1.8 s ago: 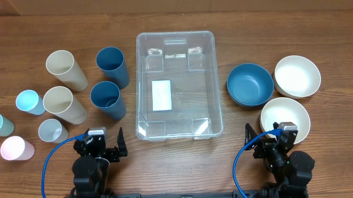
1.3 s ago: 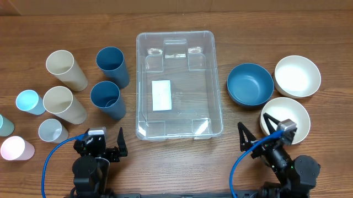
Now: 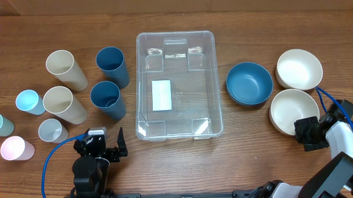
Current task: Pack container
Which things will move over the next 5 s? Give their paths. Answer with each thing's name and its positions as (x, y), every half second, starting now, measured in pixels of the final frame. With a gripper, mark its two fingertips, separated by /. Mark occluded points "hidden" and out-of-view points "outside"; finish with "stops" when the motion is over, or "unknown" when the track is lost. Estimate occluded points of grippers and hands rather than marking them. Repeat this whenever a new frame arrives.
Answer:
white bowl: (294, 112) (244, 87) (188, 67) (172, 68) (170, 71) stops
white bowl: (299, 70) (300, 67) (300, 67) (300, 67) (300, 67) (300, 67) (264, 69) (204, 70) (168, 71) stops
blue bowl: (249, 84) (249, 84) (249, 84) (249, 84) (249, 84) (249, 84) (249, 84) (249, 84) (249, 84) (248, 87) (223, 70)
robot's right gripper: (296, 136)/(296, 136) (280, 103)/(280, 103) (197, 64)/(197, 64) (184, 61)/(199, 62) (305, 34)/(323, 52) (308, 79)/(318, 94) (313, 64)/(313, 64) (193, 72)/(193, 72) (245, 48)/(265, 60) (256, 102)/(267, 113) (269, 73)/(270, 73)

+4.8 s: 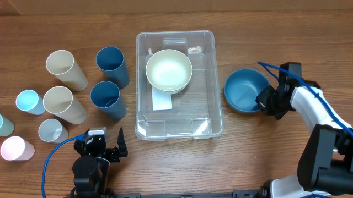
blue bowl: (247, 91) (192, 54) (168, 69) stops
small mint green cup: (2, 125) (2, 125) (2, 125) (2, 125) (2, 125) hidden (2, 125) (42, 85) (83, 45) (128, 29) (179, 49)
robot's left gripper: (91, 130)/(120, 129) (91, 130)/(120, 129) (91, 130)/(120, 129) (93, 128)/(122, 127) (88, 126)/(119, 124) outside/(32, 72) outside outside outside (173, 47)/(173, 47) (191, 46)/(191, 46)
robot's right gripper: (260, 107)/(261, 107) (195, 68)/(195, 68) (201, 52)/(222, 59) (295, 55)/(316, 79) stops

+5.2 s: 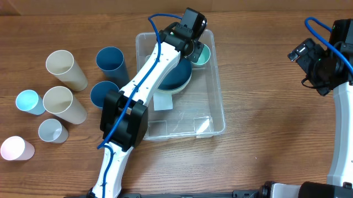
small pink cup: (17, 148) (17, 148) (17, 148) (17, 148) (47, 124) (96, 82) (145, 41) (198, 52) (199, 57) stops
robot's left gripper: (189, 48)/(191, 49) (162, 21)/(185, 30) outside/(13, 100) outside/(9, 135) (11, 166)/(16, 151) (18, 147)/(18, 147) (137, 38)/(137, 38) (189, 51)/(189, 51) (176, 43)/(191, 50) (44, 47)/(73, 39) (11, 113)/(27, 92)

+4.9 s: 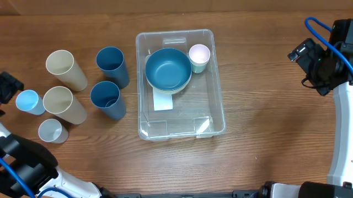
small light blue cup: (30, 102) (30, 102) (24, 96) (140, 37) (195, 48) (199, 53) stops
small grey cup: (53, 131) (53, 131) (53, 131) hidden (53, 131) hidden (53, 131) (53, 131) (37, 117) (82, 87) (176, 53)
robot's left gripper: (5, 110)/(22, 89) (20, 117)/(30, 105) (17, 105)/(17, 105) (124, 36)/(124, 36) (187, 46)/(187, 46) (149, 38)/(169, 41) (20, 112)/(39, 96) (38, 146)/(44, 127) (51, 140)/(51, 140) (69, 52)/(69, 52) (185, 41)/(185, 41)

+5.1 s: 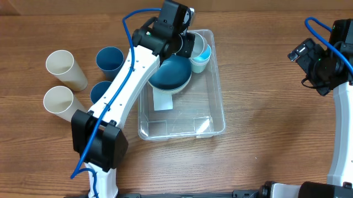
small grey cup: (195, 46) (200, 51) (200, 51) (200, 51) (200, 51) (200, 51) hidden (200, 51) stops
tall cream cup: (67, 70) (67, 70) (67, 70) (62, 62) (84, 55) (182, 66) (203, 78) (204, 75) stops
robot's left gripper: (186, 43)/(186, 43) (157, 34)/(177, 38) (23, 74)/(47, 59) (49, 78)/(59, 72) (45, 44)/(45, 44) (181, 70)/(181, 70) (187, 71)/(195, 74) (104, 48)/(131, 48) (23, 130)/(41, 111) (47, 129)/(59, 113) (43, 128)/(56, 110)

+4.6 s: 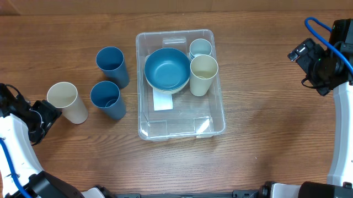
tall cream cup: (67, 102) (69, 104) (70, 106) (85, 66) (161, 66) (205, 67) stops
tall dark blue cup: (113, 67) (113, 67) (113, 67) (113, 67) (113, 67) (113, 67) (112, 67) (112, 67) (114, 67) (120, 66) (140, 68)
robot's left gripper: (48, 129)/(59, 113) (38, 125)/(51, 107) (57, 114)/(60, 110) (68, 72)/(68, 72) (181, 55)/(181, 55) (154, 41)/(182, 47) (99, 56)/(117, 52) (98, 60)/(114, 55) (91, 57)/(110, 52) (104, 62)/(104, 62) (101, 46)/(101, 46)

